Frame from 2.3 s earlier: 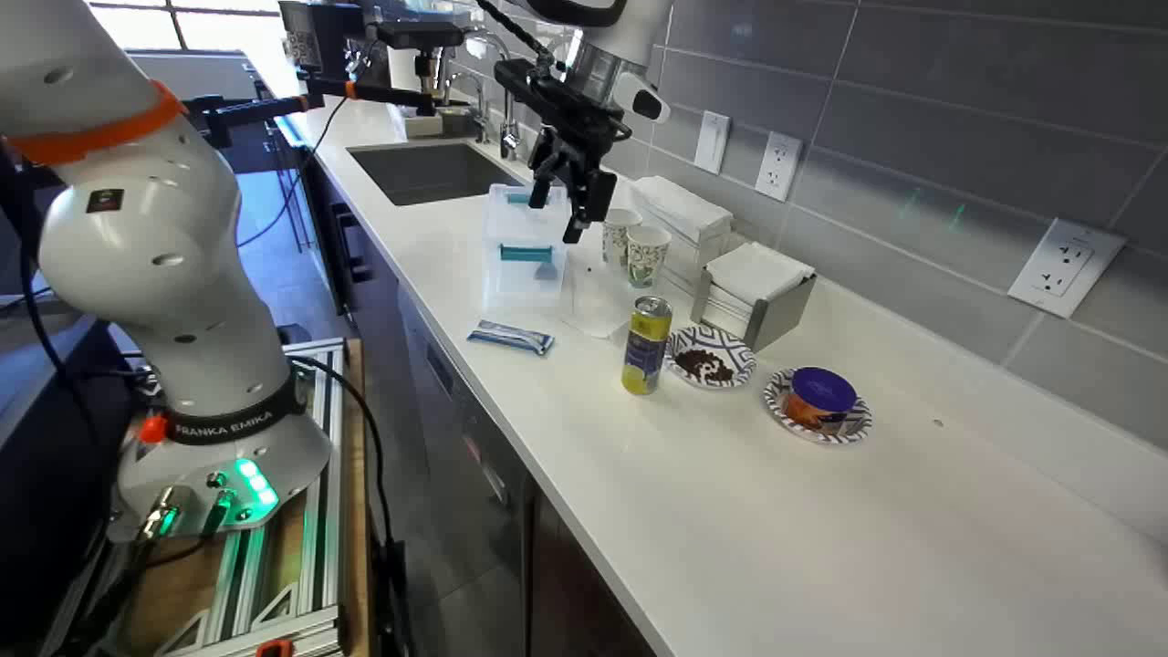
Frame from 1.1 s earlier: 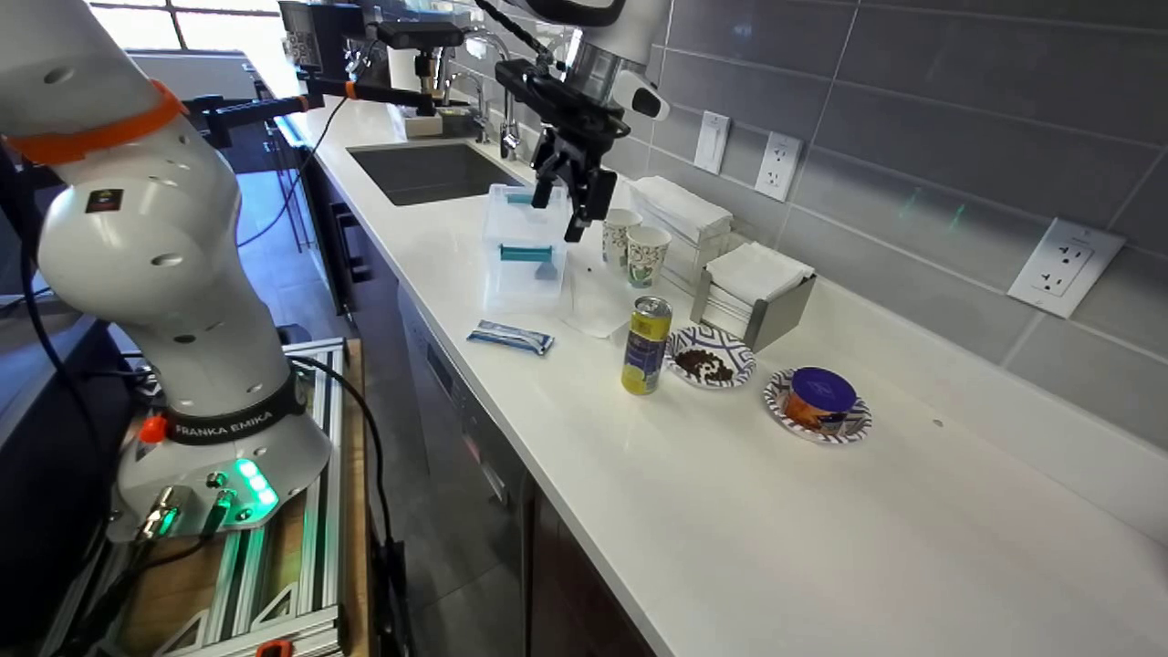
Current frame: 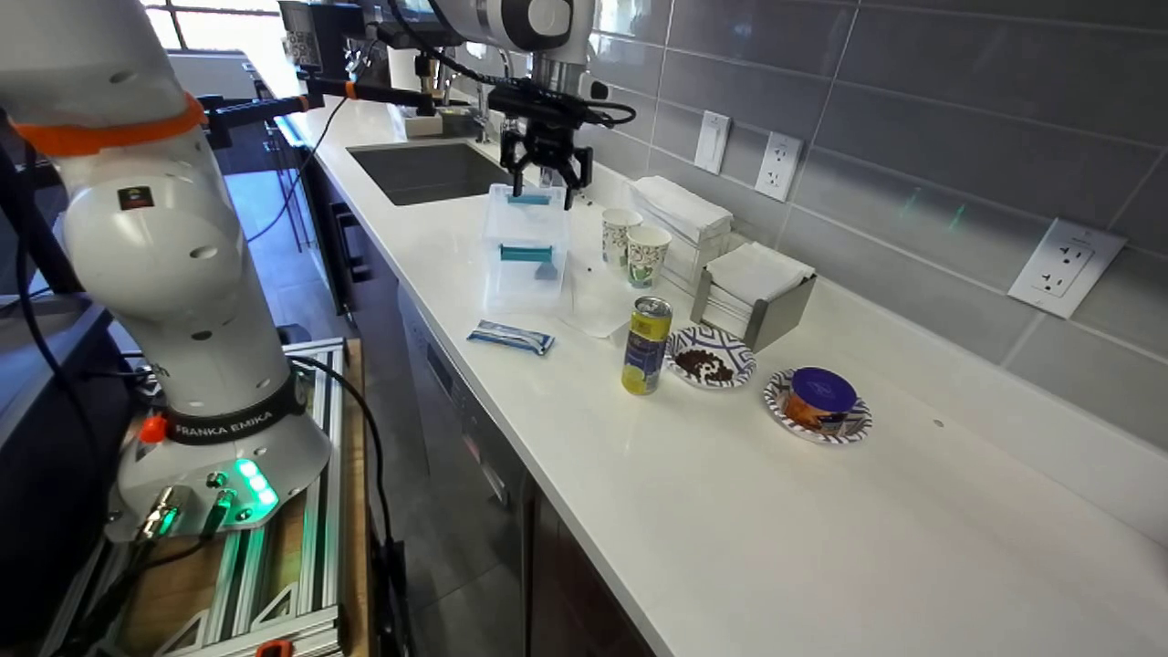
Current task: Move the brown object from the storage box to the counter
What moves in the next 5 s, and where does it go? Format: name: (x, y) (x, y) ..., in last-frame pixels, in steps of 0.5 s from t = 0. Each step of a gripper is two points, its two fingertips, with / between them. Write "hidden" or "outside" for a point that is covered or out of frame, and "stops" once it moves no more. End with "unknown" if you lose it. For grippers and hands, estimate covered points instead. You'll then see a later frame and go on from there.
gripper: (567, 208)/(520, 197) (563, 210)/(514, 203) (561, 208)/(513, 202) (543, 200)/(496, 198) (553, 207)/(508, 211) (552, 222)/(526, 226) (552, 232)/(531, 238) (552, 245)/(531, 252) (557, 255)/(534, 264) (560, 259)/(537, 267) (554, 260)/(544, 264)

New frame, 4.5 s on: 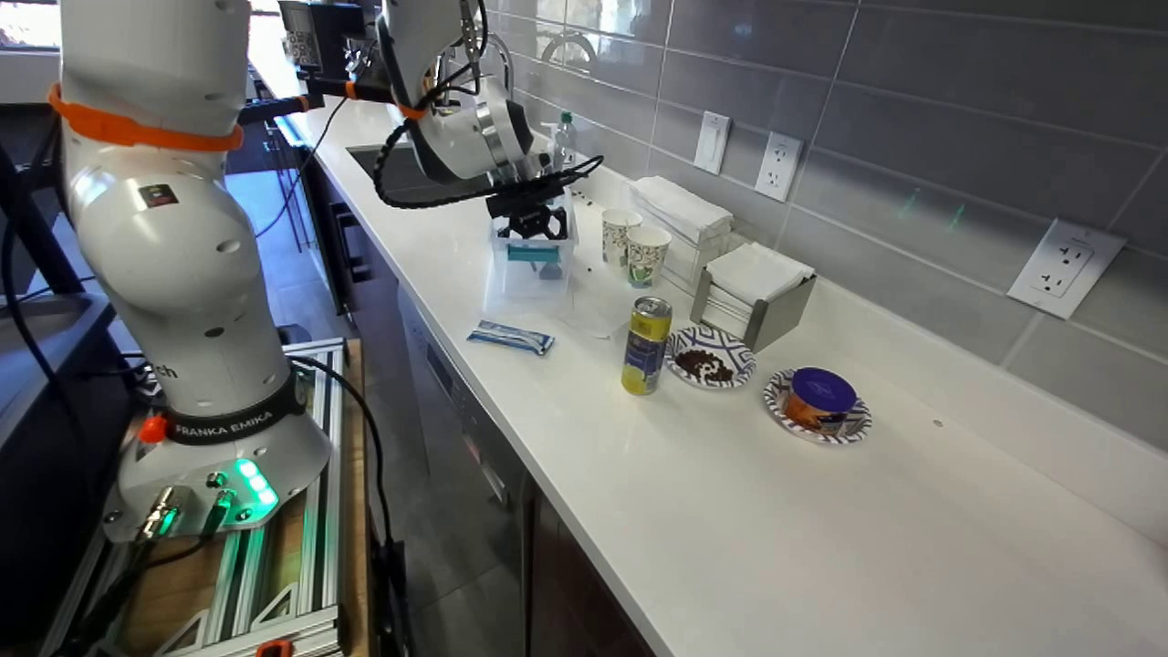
brown snack packet: hidden hidden hidden (524, 210) (516, 186) (529, 188) (529, 188) (572, 231) (595, 274) (612, 308) (616, 321)
gripper: (560, 259)/(537, 267) (554, 260)/(544, 264) (547, 246)/(536, 248) (534, 215)/(522, 216) (529, 187)/(516, 188) (535, 192)/(523, 192) (536, 192)/(524, 192) (575, 238)/(563, 239) (603, 284)/(592, 283) (617, 311)/(606, 309) (620, 322)/(609, 321)

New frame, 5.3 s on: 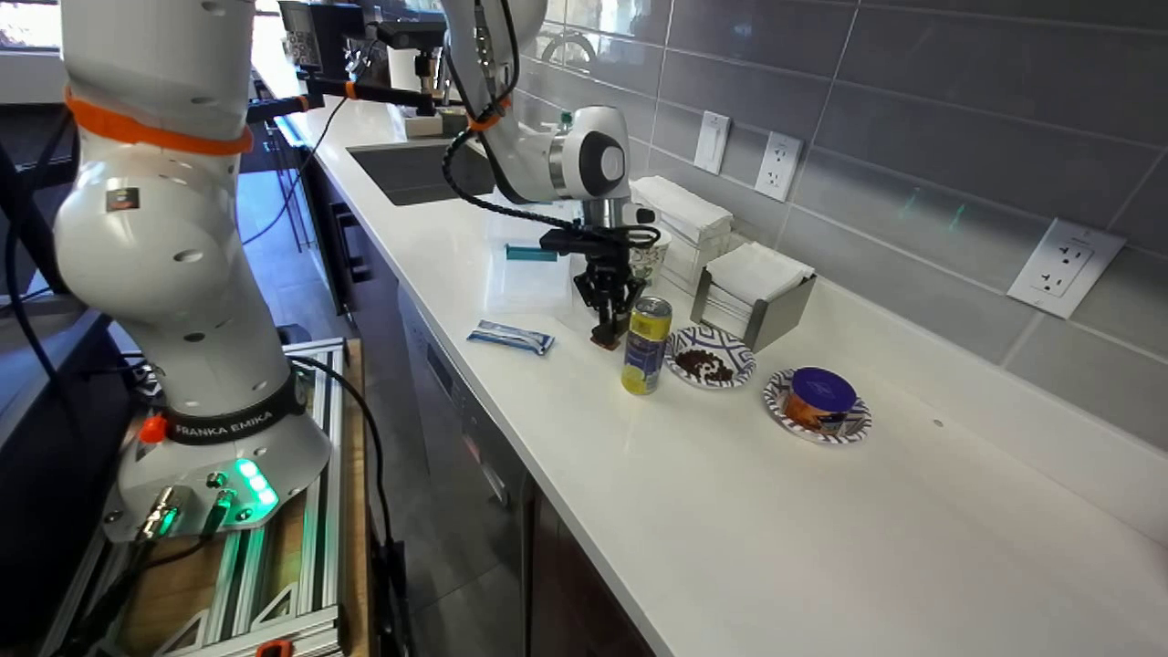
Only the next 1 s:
gripper: (618, 331)/(607, 329) (636, 304)/(608, 302) (635, 239)/(597, 236)

